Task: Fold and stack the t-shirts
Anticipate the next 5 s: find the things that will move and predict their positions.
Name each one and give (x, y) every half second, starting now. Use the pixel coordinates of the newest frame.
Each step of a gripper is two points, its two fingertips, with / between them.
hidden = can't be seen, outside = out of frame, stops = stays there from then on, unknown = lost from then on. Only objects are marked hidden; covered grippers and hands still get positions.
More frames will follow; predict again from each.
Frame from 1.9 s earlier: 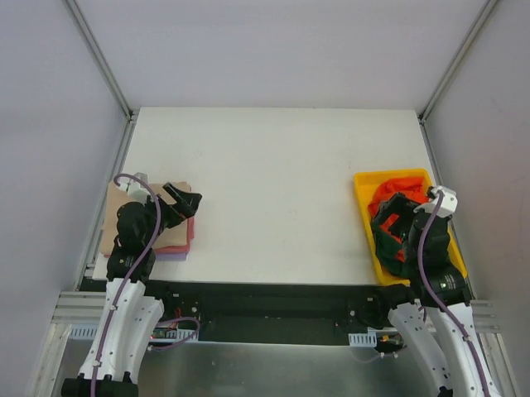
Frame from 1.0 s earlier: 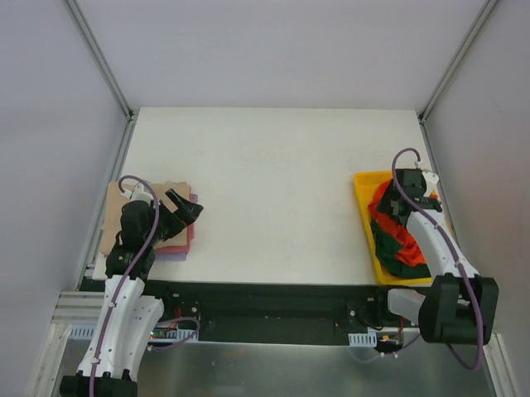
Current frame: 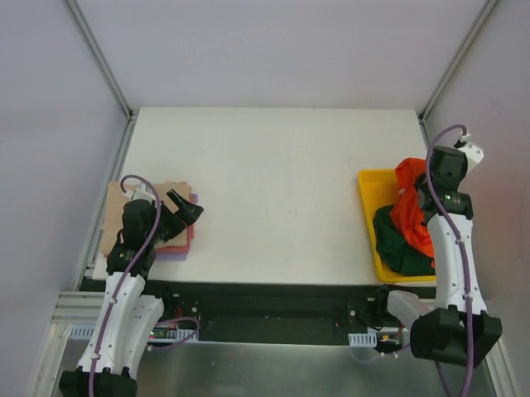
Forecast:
orange t-shirt: (418, 208) (412, 176) (319, 167) (305, 205) (300, 222) (300, 222) (300, 219) (302, 213) (305, 213) (302, 210) (284, 175)
robot's left gripper: (181, 222)/(201, 207) (181, 222)/(201, 208) (183, 221)/(203, 207) (187, 222)/(207, 208) (205, 229)/(228, 218) (203, 229)/(226, 218) (204, 230)/(227, 219) (227, 228)/(249, 221) (247, 223)/(261, 220) (245, 212)/(246, 212) (166, 131)/(167, 131)
robot's right gripper: (430, 183)/(432, 185) (434, 149)/(437, 150) (333, 136)/(335, 135) (326, 185)/(353, 188) (288, 234)/(315, 223) (263, 272)/(284, 262) (280, 262)/(283, 261) (302, 238)/(304, 237) (313, 238)/(316, 238) (333, 222)/(335, 222) (404, 159)/(406, 160)

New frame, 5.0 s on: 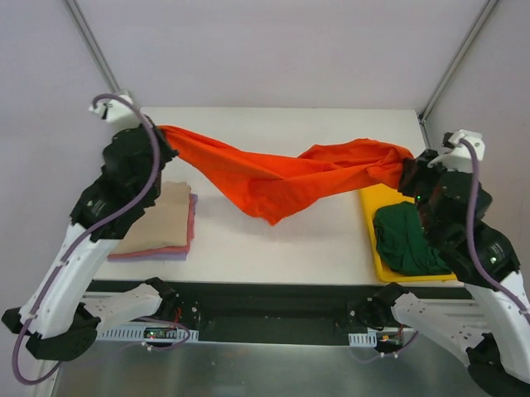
orange t-shirt: (283, 173) (257, 188) (265, 199) (269, 203) (269, 203) (269, 203) (269, 203) (268, 203) (263, 205) stops
robot's left gripper: (160, 130)/(161, 130) (120, 124)/(121, 124) (192, 132)/(194, 132) (196, 137)/(225, 137) (204, 217)/(228, 211) (222, 230)/(233, 226) (227, 234)/(233, 232) (231, 228)/(232, 228) (206, 212)/(207, 212) (192, 221)/(193, 220) (192, 223)/(192, 222)
robot's right gripper: (408, 158)/(409, 159) (417, 157)/(419, 157) (350, 207)/(354, 207) (337, 189)/(366, 191) (339, 218)/(365, 224) (331, 221)/(356, 227) (335, 220)/(361, 227) (334, 225)/(360, 230) (326, 234)/(354, 236) (321, 241)/(349, 243) (329, 263)/(355, 267)

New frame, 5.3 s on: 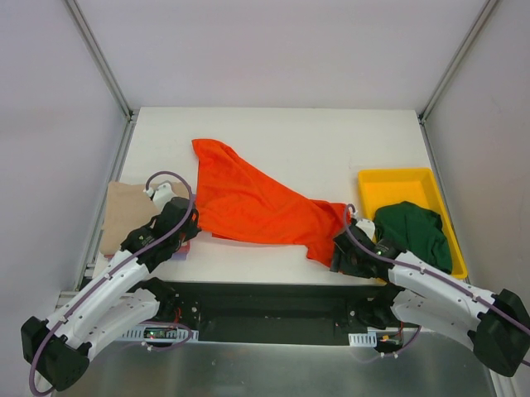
orange t-shirt: (260, 208) (260, 208) (259, 207) (287, 207) (277, 204) (274, 203) (284, 207) (282, 211) (282, 211) (282, 217) (283, 223)
robot's left gripper: (192, 223)/(193, 223) (192, 224)/(193, 223) (192, 218)/(192, 218) (176, 152)/(177, 152) (103, 129)/(104, 129) (132, 119)/(133, 119) (199, 125)/(200, 125) (212, 142)/(213, 142) (206, 142)/(207, 142) (200, 156)/(201, 156) (196, 169)/(197, 168)
robot's right gripper: (334, 267)/(352, 270) (342, 267)/(346, 268) (342, 258)/(342, 258) (378, 176)/(378, 176) (495, 141)/(495, 141) (477, 114)/(477, 114) (372, 117)/(372, 117) (343, 142)/(343, 142) (349, 145)/(349, 145) (353, 169)/(353, 169) (349, 196)/(349, 196)

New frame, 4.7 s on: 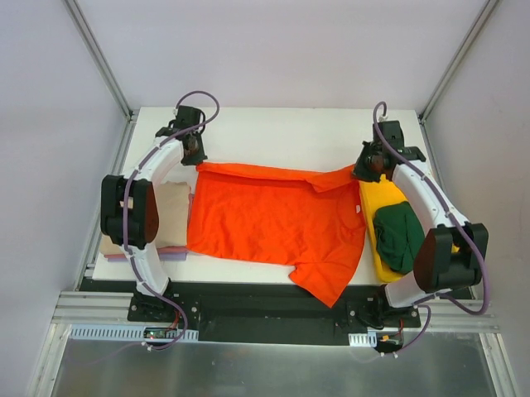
robot's left gripper: (197, 162)/(198, 162) (196, 174)/(196, 174) (182, 175)/(208, 171) (213, 169)/(239, 164) (205, 180)/(229, 172) stops
robot's right gripper: (353, 176)/(353, 176) (353, 206)/(353, 206) (349, 207)/(366, 215) (316, 173)/(341, 179) (325, 179)/(350, 185) (323, 179)/(349, 183) (321, 211)/(346, 214) (323, 212)/(344, 221) (324, 206)/(342, 214) (336, 208)/(339, 209) (341, 211)/(341, 211)

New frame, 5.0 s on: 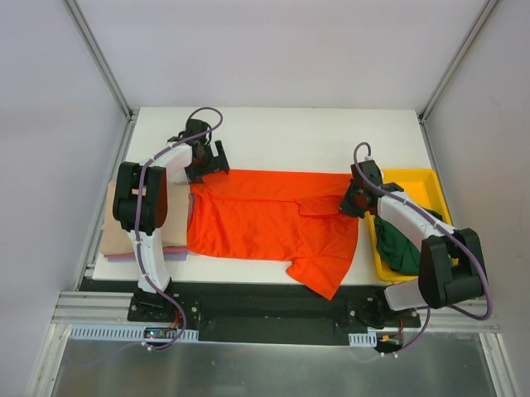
orange t-shirt: (278, 222) (278, 222) (278, 221) (278, 219) (284, 211) (287, 202) stops
robot's left gripper: (203, 181)/(227, 172) (203, 181)/(227, 172) (201, 181)/(225, 172) (203, 181)/(227, 173) (209, 178)/(232, 170) (214, 168)/(236, 159) (208, 163)/(233, 156) (192, 231)/(219, 218) (199, 237)/(219, 222) (197, 236)/(208, 224) (201, 233)/(204, 230)
robot's right gripper: (341, 211)/(341, 211) (339, 217)/(339, 217) (327, 198)/(354, 206) (312, 192)/(336, 198) (320, 175)/(343, 183) (328, 166)/(349, 175) (326, 159)/(351, 162) (334, 210)/(361, 214) (335, 206)/(361, 208) (338, 206)/(365, 208) (339, 207)/(366, 208)

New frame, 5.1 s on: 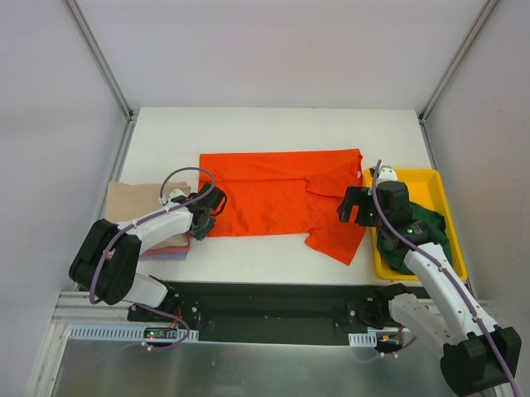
orange t-shirt: (287, 198) (287, 198) (287, 198) (286, 198) (286, 196) (283, 192) (284, 185) (284, 181) stops
robot's left gripper: (202, 233)/(204, 230) (203, 231)/(203, 231) (203, 231)/(203, 231) (203, 231)/(203, 230) (203, 225)/(203, 225) (205, 217)/(205, 216) (205, 204)/(206, 203) (207, 196)/(207, 195) (205, 191)/(206, 190) (200, 192)/(208, 185) (212, 181)/(236, 169)
robot's right gripper: (338, 209)/(365, 210) (320, 249)/(346, 245) (329, 260)/(348, 260) (339, 257)/(340, 257) (342, 251)/(342, 251) (346, 222)/(346, 222) (348, 190)/(348, 190) (346, 171)/(346, 171) (347, 167)/(347, 167) (346, 165)/(349, 165) (330, 167)/(355, 171)

